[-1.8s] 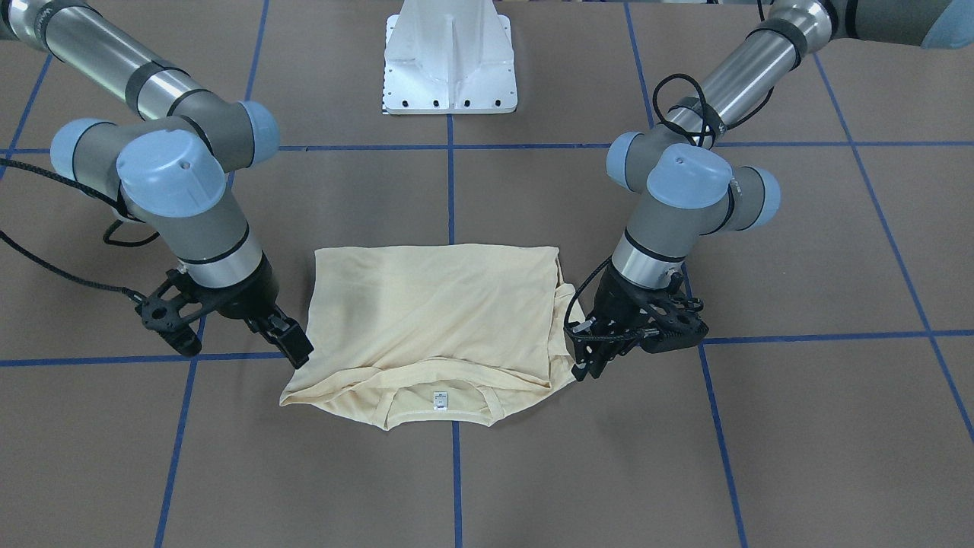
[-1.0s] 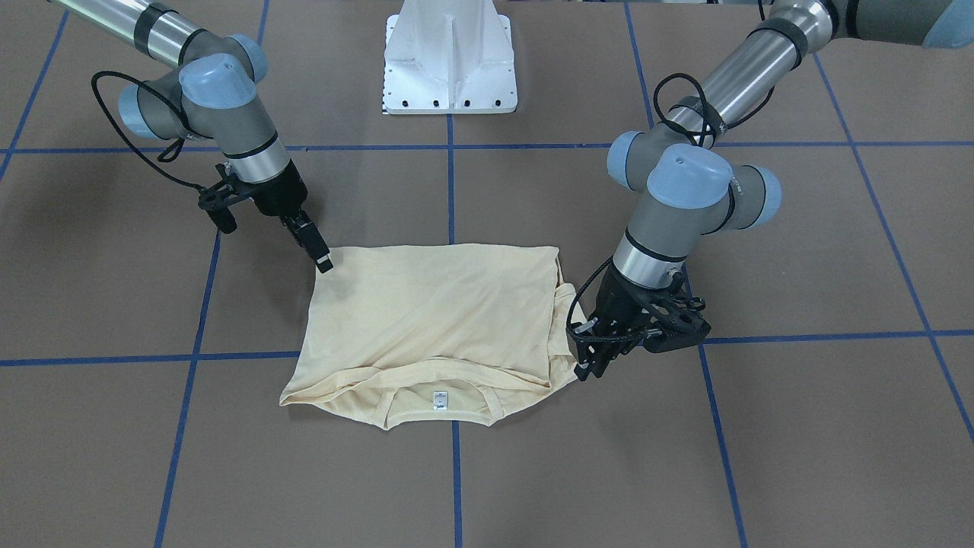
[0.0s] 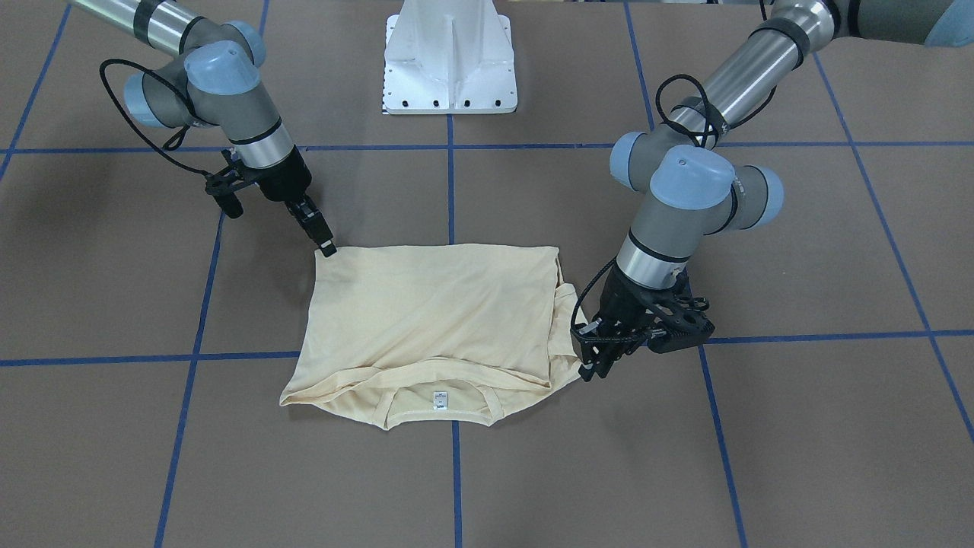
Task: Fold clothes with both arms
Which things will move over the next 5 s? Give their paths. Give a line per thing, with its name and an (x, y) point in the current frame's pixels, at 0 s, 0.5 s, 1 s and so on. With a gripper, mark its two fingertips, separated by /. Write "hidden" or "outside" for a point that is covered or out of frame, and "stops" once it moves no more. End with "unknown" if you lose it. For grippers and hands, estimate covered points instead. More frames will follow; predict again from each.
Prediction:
cream T-shirt: (437, 330) (437, 330) (437, 330) (437, 330) (437, 330) (437, 330) (437, 330) (427, 316) (414, 293) (403, 264) (392, 236)
robot's left gripper: (598, 376)/(584, 380) (602, 378)/(587, 382) (602, 378)/(588, 381) (602, 378)/(588, 381) (603, 378)/(589, 381) (602, 378)/(588, 381) (603, 379)/(589, 383) (603, 380)/(589, 383) (600, 378)/(587, 381) (581, 351)/(567, 352) (568, 311)/(553, 312)
robot's right gripper: (331, 255)/(316, 238) (331, 256)/(318, 240) (327, 249)/(326, 248) (322, 240)/(322, 240) (322, 243)/(322, 243) (328, 257)/(315, 241) (327, 253)/(325, 250) (321, 242)/(321, 241) (329, 168)/(328, 168) (349, 102)/(341, 96) (353, 99)/(327, 81)

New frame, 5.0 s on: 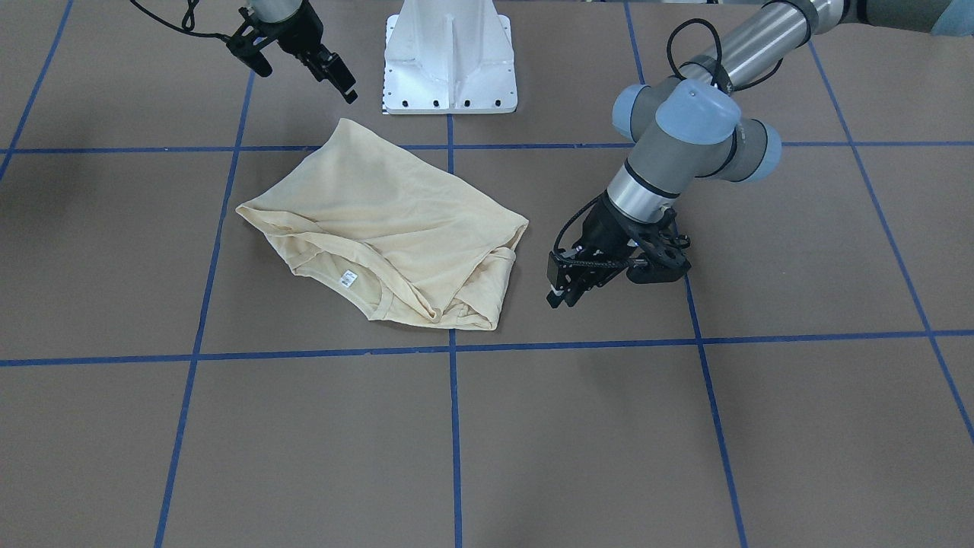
cream T-shirt: (391, 233) (391, 233) (391, 233) (391, 233) (391, 233) (392, 233) (393, 234) (394, 234) (446, 265) (478, 288) (484, 295)
robot's left gripper: (565, 305)/(550, 306) (533, 247)/(518, 250) (528, 228)/(507, 232) (527, 224)/(507, 228) (532, 222)/(512, 228) (530, 223)/(514, 227) (525, 225)/(520, 226) (528, 235)/(528, 235) (579, 314)/(579, 314) (596, 392)/(590, 393) (606, 373)/(582, 376)
robot's right gripper: (352, 103)/(326, 84) (341, 182)/(314, 161) (328, 238)/(299, 216) (330, 249)/(300, 226) (335, 254)/(305, 231) (335, 255)/(305, 232) (333, 257)/(303, 233) (333, 257)/(302, 234) (335, 257)/(305, 234) (343, 256)/(312, 233) (388, 235)/(358, 213)

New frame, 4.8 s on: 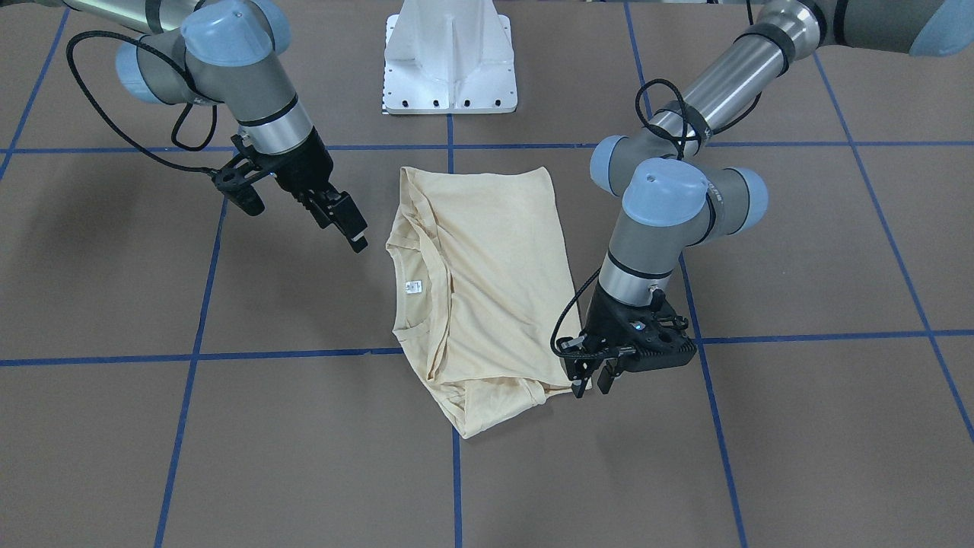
cream T-shirt: (484, 295) (484, 295) (484, 295) (484, 295) (484, 295) (484, 295) (483, 292) (481, 288) (480, 284) (477, 276) (473, 268)
robot's left gripper: (602, 392)/(577, 396) (616, 355)/(592, 357) (619, 351)/(594, 354) (618, 351)/(594, 353) (619, 351)/(594, 353) (620, 351)/(595, 353) (620, 350)/(596, 353) (622, 335)/(599, 338) (573, 240)/(553, 244) (552, 178)/(534, 183) (539, 154)/(523, 161)
robot's right gripper: (362, 249)/(330, 227) (414, 215)/(387, 193) (425, 195)/(398, 174) (424, 197)/(398, 176) (424, 203)/(402, 184) (428, 209)/(407, 190) (421, 204)/(420, 202) (418, 198)/(417, 197) (417, 183)/(416, 181) (411, 168)/(409, 166) (412, 164)/(410, 163)

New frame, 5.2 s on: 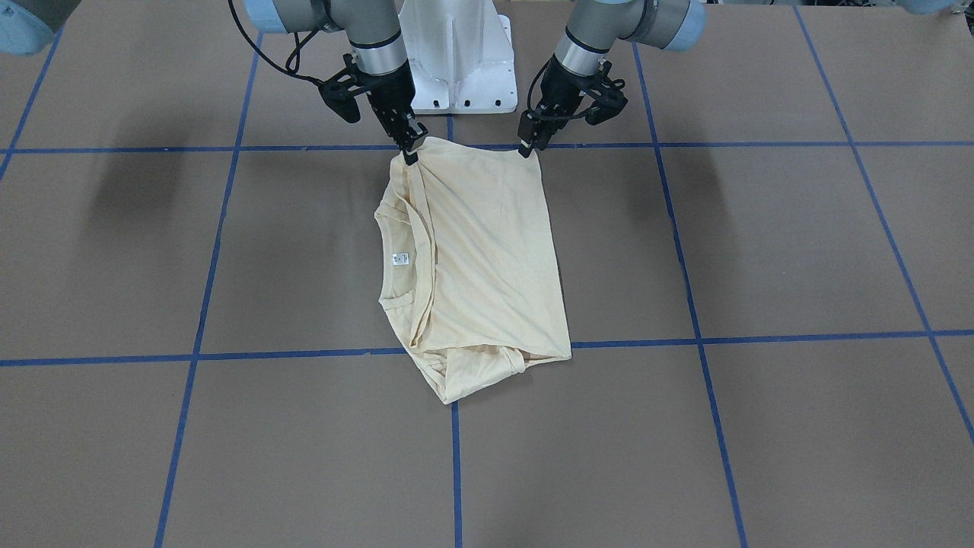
cream T-shirt: (472, 265) (472, 265) (472, 264) (472, 260) (467, 253) (462, 245) (465, 264) (466, 282) (464, 291) stops
robot's left gripper: (536, 151)/(521, 157) (535, 149)/(521, 156) (530, 151)/(525, 154) (523, 144)/(523, 144) (514, 98)/(514, 98) (528, 137)/(528, 137) (548, 224)/(548, 224) (571, 300)/(571, 300) (604, 338)/(581, 350) (638, 353)/(607, 364) (762, 347)/(721, 340)
robot's right gripper: (412, 163)/(410, 162) (412, 163)/(410, 162) (412, 163)/(411, 161) (412, 158)/(411, 157) (399, 125)/(398, 124) (394, 173)/(393, 171) (408, 247)/(407, 245) (411, 326)/(410, 324) (428, 390)/(400, 367) (375, 433)/(327, 399) (173, 448)/(115, 423)

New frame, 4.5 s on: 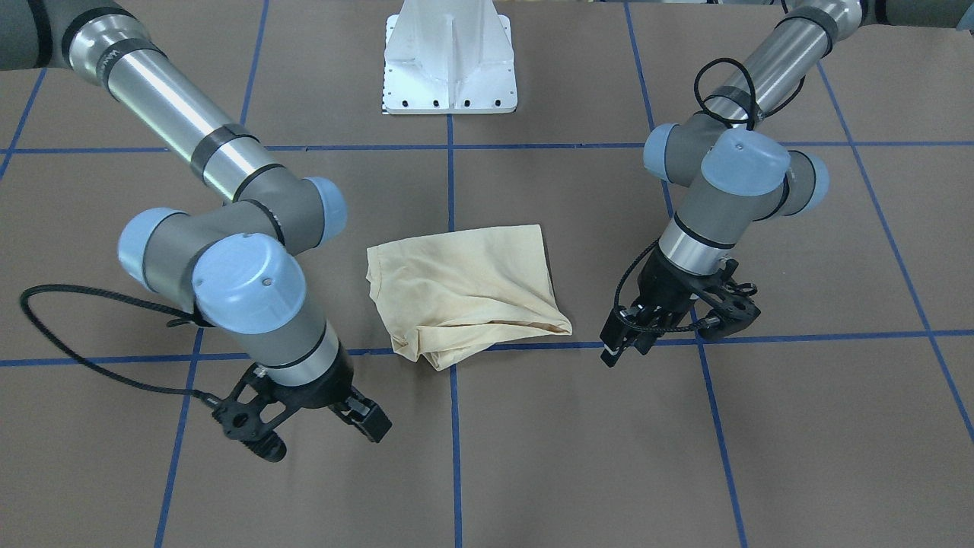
robot's left gripper: (638, 353)/(607, 364) (762, 347)/(721, 340) outside/(965, 308) outside outside outside outside outside outside outside outside
robot's right gripper: (375, 433)/(327, 399) (173, 448)/(115, 423) outside outside outside outside outside outside outside outside outside

